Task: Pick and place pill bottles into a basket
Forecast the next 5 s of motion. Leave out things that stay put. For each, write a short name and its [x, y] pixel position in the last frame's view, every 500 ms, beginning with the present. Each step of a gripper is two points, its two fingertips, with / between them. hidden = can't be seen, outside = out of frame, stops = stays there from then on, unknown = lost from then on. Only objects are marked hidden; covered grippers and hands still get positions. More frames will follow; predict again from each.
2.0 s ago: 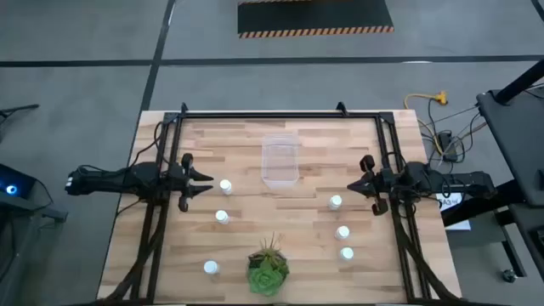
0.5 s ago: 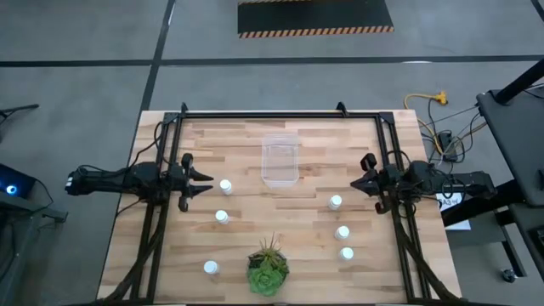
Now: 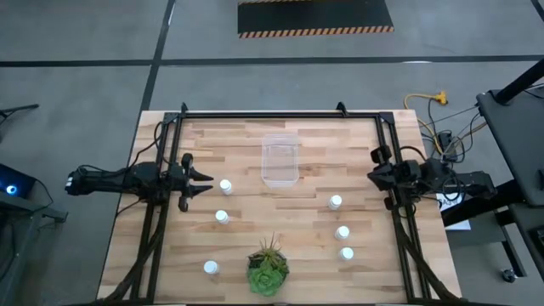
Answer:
robot's right gripper: [367, 175]/[367, 175] [367, 171]/[367, 171] [362, 164]/[362, 164] [364, 162]/[364, 162] [351, 172]/[351, 172] [342, 182]/[342, 182] [343, 193]/[343, 193] [343, 198]/[343, 198] [337, 199]/[337, 199] stops

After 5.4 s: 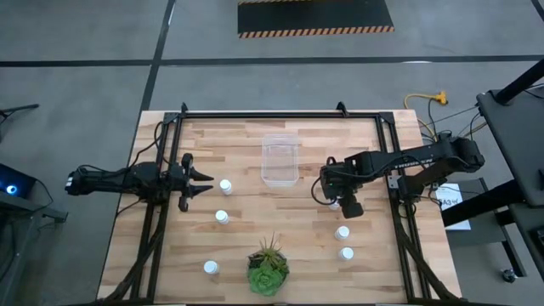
white pill bottle: [335, 202] [336, 202] [337, 202] [337, 202] [336, 202] [336, 202] [336, 201] hidden hidden [311, 148] [295, 141]
robot's right gripper: [338, 203]/[335, 195] [339, 206]/[334, 192] [339, 208]/[334, 193] [338, 209]/[333, 195] [337, 208]/[333, 196] [336, 205]/[334, 198] [338, 205]/[335, 198] [329, 193]/[327, 186] [325, 170]/[324, 162] [314, 152]/[314, 145] [292, 145]/[291, 138]

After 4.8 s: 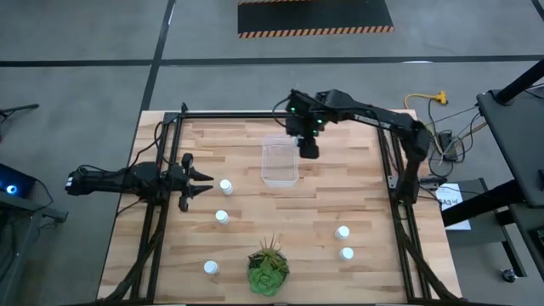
robot's right gripper: [298, 145]/[298, 138] [288, 145]/[288, 139] [289, 143]/[288, 137] [289, 148]/[288, 142] [291, 149]/[291, 142] [291, 149]/[290, 142] [292, 150]/[291, 141] [292, 148]/[290, 138] [296, 146]/[295, 137] [303, 165]/[302, 156] [322, 193]/[319, 182]

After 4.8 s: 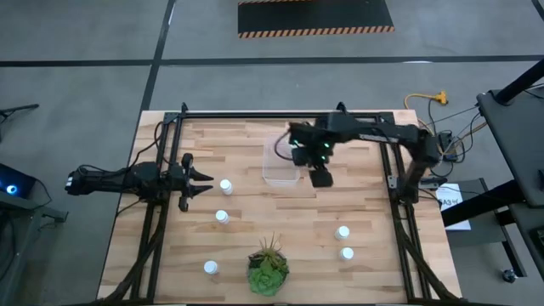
robot's right gripper: [312, 180]/[310, 170] [336, 208]/[333, 196] [344, 228]/[340, 216] [345, 238]/[341, 225] [342, 240]/[338, 227] [343, 239]/[338, 228] [342, 239]/[338, 228] [343, 239]/[339, 228] [343, 237]/[339, 226] [344, 235]/[341, 226] [341, 231]/[338, 223]

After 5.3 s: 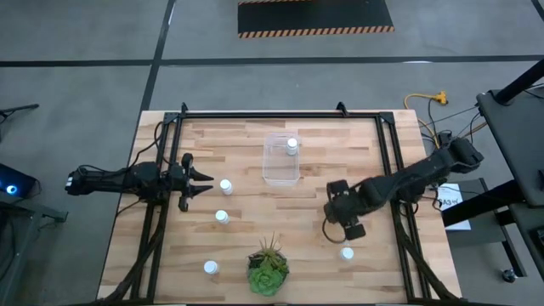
white pill bottle: hidden [325, 186] [317, 164] [303, 155] [294, 156] [290, 159] stops
robot's right gripper: [337, 218]/[335, 210] [332, 192]/[330, 184] [323, 164]/[322, 156] [307, 156]/[305, 149] [297, 156]/[295, 149] [293, 158]/[291, 151] [293, 161]/[291, 155] [293, 162]/[291, 154] [293, 161]/[291, 151] [305, 170]/[304, 160] [321, 216]/[318, 205]

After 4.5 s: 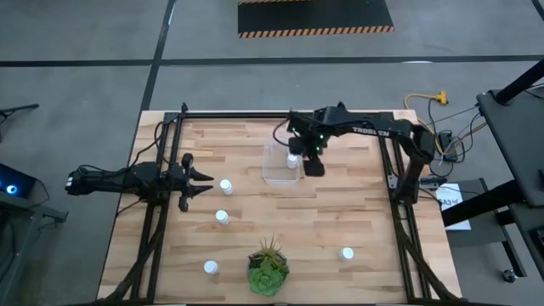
robot's right gripper: [305, 170]/[304, 160] [321, 216]/[318, 205] [339, 250]/[334, 237] [343, 259]/[338, 246] [349, 260]/[344, 246] [357, 254]/[352, 240] [358, 251]/[353, 238] [353, 257]/[348, 244] [352, 259]/[347, 246] stops

